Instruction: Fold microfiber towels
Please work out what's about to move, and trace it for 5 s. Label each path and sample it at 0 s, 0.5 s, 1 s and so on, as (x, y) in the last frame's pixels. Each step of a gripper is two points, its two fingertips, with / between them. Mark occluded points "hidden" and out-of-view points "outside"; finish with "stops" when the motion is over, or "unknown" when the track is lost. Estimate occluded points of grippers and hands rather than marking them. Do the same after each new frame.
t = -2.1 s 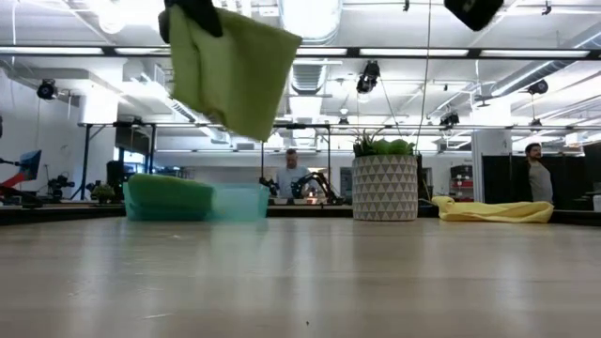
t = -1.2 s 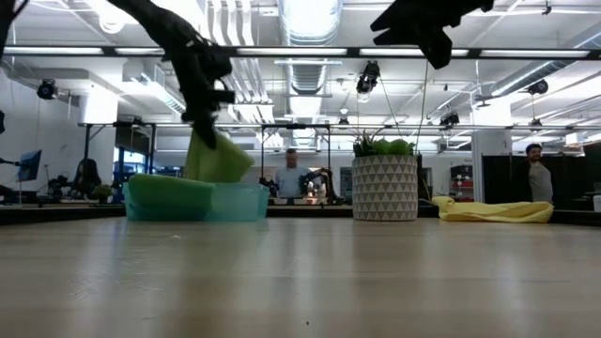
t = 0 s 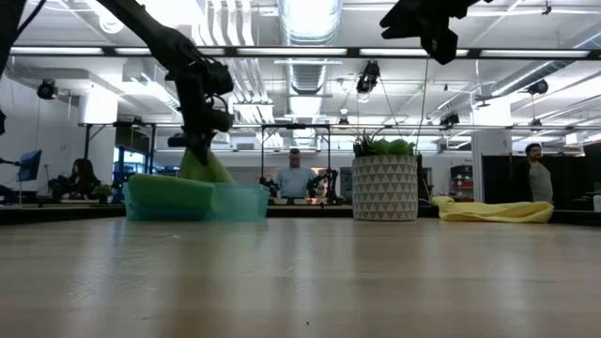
green microfiber towel: (205, 180) (196, 183) (187, 186) (184, 187) (184, 186) (182, 188) (179, 193) (179, 199) stops
robot's left gripper: (207, 161)/(207, 161) (185, 175)/(185, 175) (183, 179)/(183, 179) (169, 187)/(169, 187) (179, 176)/(171, 176) (191, 147)/(188, 148) (176, 199)/(175, 199) (193, 173)/(193, 173) (208, 183)/(208, 183) (193, 173)/(193, 173) (150, 190)/(150, 190)

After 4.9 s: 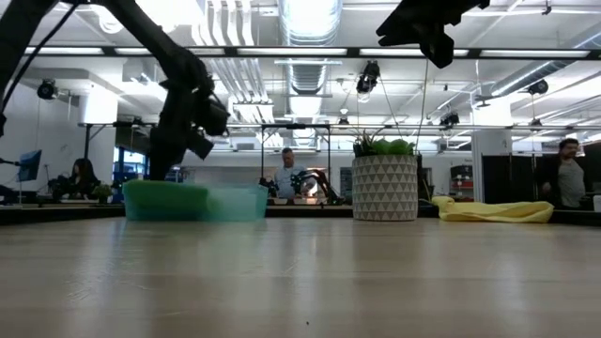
yellow microfiber towel: (493, 211) (493, 211) (493, 211) (493, 211) (493, 211) (493, 211) (488, 204) (481, 170) (488, 124) (454, 139) (447, 148)
robot's left gripper: (156, 186)/(156, 186) (164, 159)/(164, 159) (225, 81)/(225, 81) (250, 87)/(250, 87) (259, 91)/(259, 91) (260, 90)/(261, 90) (261, 89)/(261, 89) (288, 55)/(288, 55) outside outside (406, 37)/(403, 12)
robot's right gripper: (377, 36)/(379, 43) (378, 43)/(380, 49) (427, 108)/(437, 113) (435, 164)/(453, 171) (432, 191)/(448, 198) (435, 201)/(447, 206) (438, 184)/(438, 184) (441, 101)/(441, 101) (455, 5)/(455, 6) outside outside

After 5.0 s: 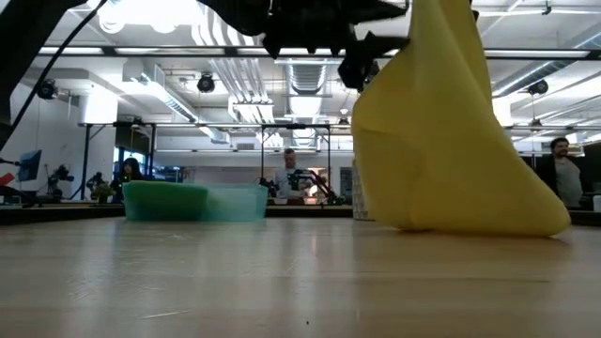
yellow microfiber towel: (447, 148) (445, 131) (451, 127) (447, 130) (443, 131) (416, 133) (375, 134) (333, 136) (362, 185) (384, 223) (379, 217)
robot's left gripper: (406, 37)/(403, 12) (395, 77)/(401, 60) (387, 107)/(391, 92) (353, 171)/(360, 158) (348, 179)/(352, 174) (285, 142)/(285, 142) (238, 53)/(238, 53) outside (217, 153)/(217, 153) (242, 193)/(242, 193) (250, 177)/(250, 177)
robot's right gripper: outside outside outside outside outside outside outside outside (518, 145)/(518, 145) (489, 176)/(489, 176) (481, 170)/(481, 170)

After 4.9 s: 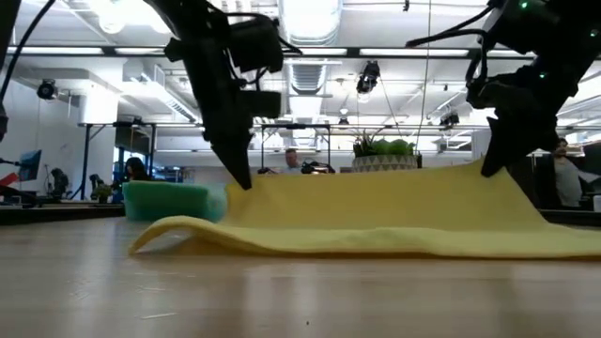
yellow microfiber towel: (380, 220) (372, 205) (374, 202) (366, 198) (363, 203) (363, 213) (365, 229) (366, 236) (366, 236) (366, 236) (361, 234)
robot's left gripper: (248, 187)/(248, 187) (230, 162)/(230, 162) (208, 157)/(208, 157) (201, 135)/(201, 135) (194, 153)/(194, 153) (187, 161)/(187, 161) (165, 189)/(156, 173) (175, 175)/(169, 149) (361, 133)/(359, 114) (510, 125)/(510, 124) (504, 220)/(504, 220)
robot's right gripper: (484, 176)/(484, 176) (503, 169)/(503, 169) (546, 176)/(546, 176) (592, 185)/(592, 185) outside outside outside outside outside outside outside

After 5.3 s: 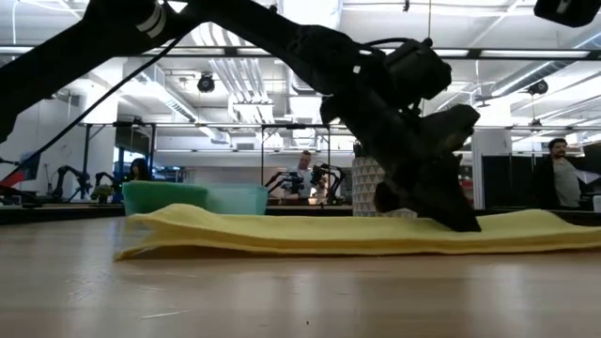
yellow microfiber towel: (357, 233) (257, 234) (203, 233) (198, 237) (204, 254) (227, 263) (214, 261) (214, 261) (214, 261) (214, 261) (222, 263)
robot's left gripper: (466, 243)/(466, 243) (347, 242)/(347, 242) (310, 183)/(310, 183) (204, 241)/(204, 241) (274, 263)/(274, 263) (294, 267)/(294, 267) (266, 125)/(266, 125) (1, 82)/(1, 82) (9, 121)/outside (127, 206)/outside (102, 242)/(25, 266)
robot's right gripper: outside outside outside outside outside outside outside outside outside/(504, 4) outside outside

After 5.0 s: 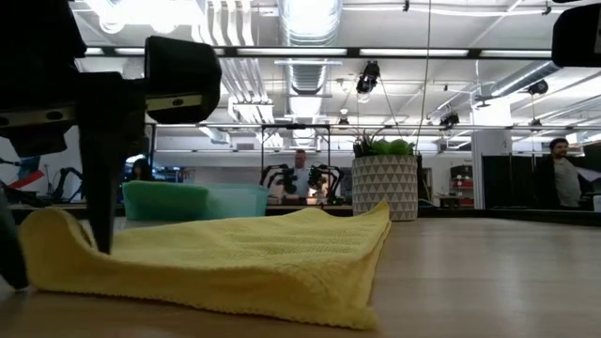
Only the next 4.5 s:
yellow microfiber towel: (222, 263) (217, 266) (232, 258) (262, 226) (286, 183) (291, 192) (284, 200) (284, 201) (293, 186) (303, 170)
robot's left gripper: (102, 242)/(25, 266) (79, 237)/(78, 238) (92, 203)/(92, 203) (168, 148)/(168, 148) (221, 87)/(221, 87) (242, 109)/(242, 109) (235, 123)/(235, 123) (238, 126)/(238, 126) (238, 126)/(238, 126) (247, 71)/(223, 38)
robot's right gripper: outside outside outside outside/(469, 49) (373, 4)/(362, 87) (339, 49)/(346, 134) (328, 86)/(340, 180) (298, 202)/(322, 217) (317, 194)/(317, 194) (346, 160)/(346, 160)

